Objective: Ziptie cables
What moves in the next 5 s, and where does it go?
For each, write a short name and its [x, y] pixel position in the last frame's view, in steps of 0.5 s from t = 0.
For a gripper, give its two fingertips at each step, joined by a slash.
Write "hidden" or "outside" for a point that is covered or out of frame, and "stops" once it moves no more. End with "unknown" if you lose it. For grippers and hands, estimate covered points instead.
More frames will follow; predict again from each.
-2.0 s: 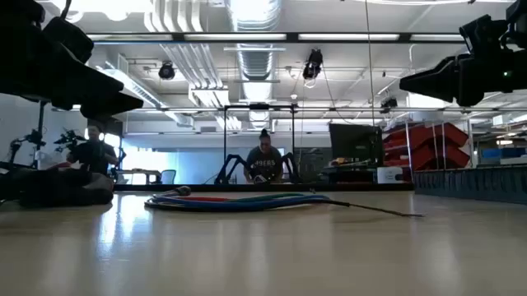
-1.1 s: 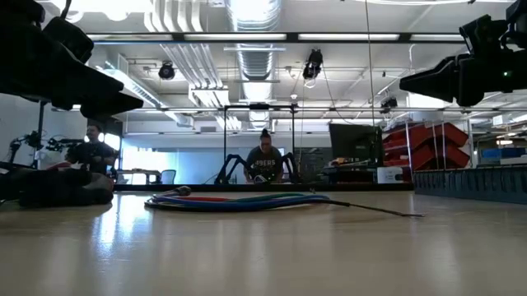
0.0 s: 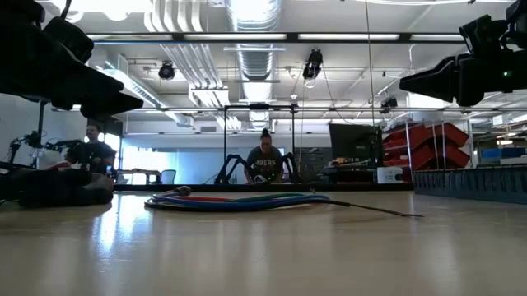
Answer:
right gripper: [400, 81]/[400, 86] [400, 81]/[400, 86] [400, 76]/[400, 87] [401, 64]/[399, 89] [421, 24]/[401, 50] [405, 25]/[386, 54] [366, 81]/[357, 100] [328, 136]/[329, 146] [315, 176]/[314, 177] [312, 190]/[309, 187] [301, 184]/[302, 183]

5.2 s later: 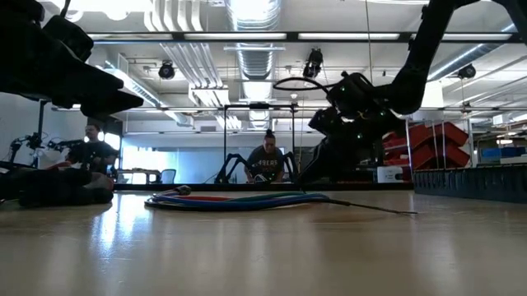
black zip tie: [361, 206] [365, 205] [371, 205] [371, 205] [371, 205] [371, 202] [371, 199] [348, 193] [352, 165] [359, 164] [367, 162]
left gripper: [143, 101]/[142, 103] [143, 101]/[142, 103] [143, 101]/[142, 103] [143, 101]/[142, 103] [143, 101]/[142, 103] [143, 101]/[142, 103] [143, 101]/[142, 103] [143, 101]/[142, 103] [143, 101]/[142, 103] [136, 65]/[145, 82] [128, 30]/[147, 62]
right gripper: [296, 182]/[299, 181] [303, 192]/[298, 190] [305, 192]/[300, 189] [299, 182]/[296, 179] [299, 187]/[296, 181] [301, 190]/[297, 185] [303, 192]/[300, 190] [298, 154]/[296, 152] [312, 103]/[311, 101] [317, 98]/[315, 97] [321, 94]/[319, 92]

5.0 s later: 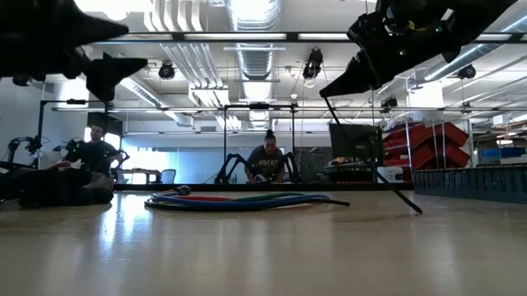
black zip tie: [367, 162] [373, 161] [379, 159] [385, 158] [385, 158] [385, 158] [384, 160] [383, 161] [349, 165] [320, 181] [310, 186]
bundle of multicoloured cables: [243, 201] [243, 201] [243, 201] [243, 201] [243, 201] [239, 201] [239, 181] [239, 162] [248, 159] [258, 177] [262, 189]
left gripper: [128, 30]/[147, 62] [179, 70]/[189, 97] [231, 111]/[230, 132] [282, 151]/[272, 167] [310, 206]/[287, 199] [299, 205]/[295, 202] [297, 180]/[293, 177] [294, 155]/[291, 152] [305, 148]/[303, 145] [321, 172]/[319, 169] [320, 191]/[319, 188]
right gripper: [321, 94]/[319, 92] [324, 91]/[323, 89] [328, 88]/[326, 86] [331, 85]/[329, 83] [331, 85]/[329, 83] [331, 85]/[329, 83] [331, 86]/[329, 85] [330, 88]/[329, 86] [315, 101]/[314, 99] [296, 126]/[294, 124] [292, 136]/[291, 134]

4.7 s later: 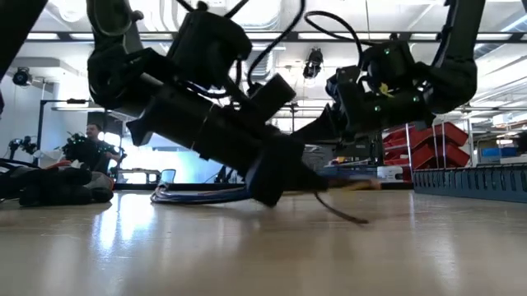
black zip tie: [315, 191] [307, 183] [312, 185] [316, 187] [318, 192] [329, 200] [333, 204] [334, 204] [334, 204] [338, 206] [348, 208]
bundle of multicoloured cables: [261, 187] [262, 191] [263, 192] [263, 194] stops
left gripper: [327, 187]/[324, 183] [316, 194]/[315, 191] [311, 187]/[313, 183] [306, 179]/[312, 175] [294, 162]/[296, 159] [306, 148]/[299, 147] [305, 136]/[301, 134] [301, 133]/[300, 132] [301, 131]/[299, 129] [299, 139]/[297, 137] [296, 148]/[294, 147]
right gripper: [289, 137]/[288, 136] [295, 135]/[293, 133] [296, 137]/[294, 135] [296, 139]/[296, 137] [294, 129]/[292, 128] [289, 122]/[287, 120] [288, 125]/[287, 123] [287, 123]/[286, 121] [291, 116]/[293, 115] [313, 108]/[321, 106] [371, 119]/[372, 113]

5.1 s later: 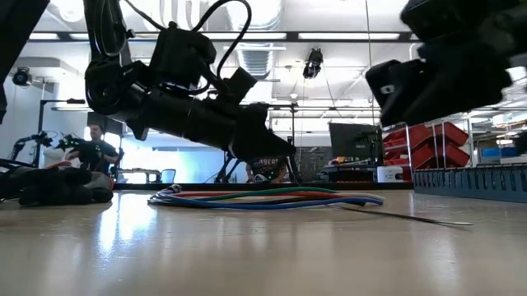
black zip tie: [350, 209] [348, 210] [351, 211] [369, 210] [362, 212] [353, 214] [348, 215] [346, 216] [341, 217] stops
left gripper: [296, 150]/[294, 149] [304, 163]/[303, 161] [307, 169]/[305, 168] [306, 171]/[305, 170] [305, 172]/[304, 171] [302, 176]/[300, 175] [299, 182]/[297, 180] [299, 182]/[297, 180] [298, 183]/[297, 181] [297, 184]/[296, 182] [294, 185]/[293, 183]
right gripper: [385, 123]/[383, 115] [398, 189]/[379, 179] [409, 219]/[379, 207] [453, 225]/[395, 201] [485, 232]/[407, 196] [458, 234]/[386, 194] [419, 225]/[365, 192] [458, 229]/[387, 195] [415, 229]/[358, 194] [396, 227]/[343, 193] [418, 224]/[353, 188]

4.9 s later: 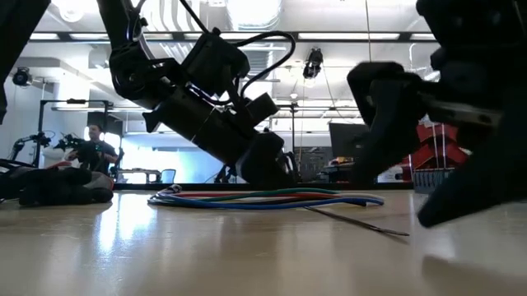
black zip tie: [338, 217] [336, 199] [335, 182] [333, 174] [335, 189] [338, 203] [340, 212] [338, 205] [337, 199] [334, 187] [329, 167]
right gripper: [422, 222]/[356, 187] [390, 234]/[334, 191] [381, 227]/[330, 177] [378, 219]/[324, 161] [370, 216]/[317, 157] [361, 213]/[311, 152] [359, 213]/[306, 151] [373, 222]/[309, 164] [388, 230]/[312, 177] [386, 232]/[312, 182] [352, 218]/[304, 169]

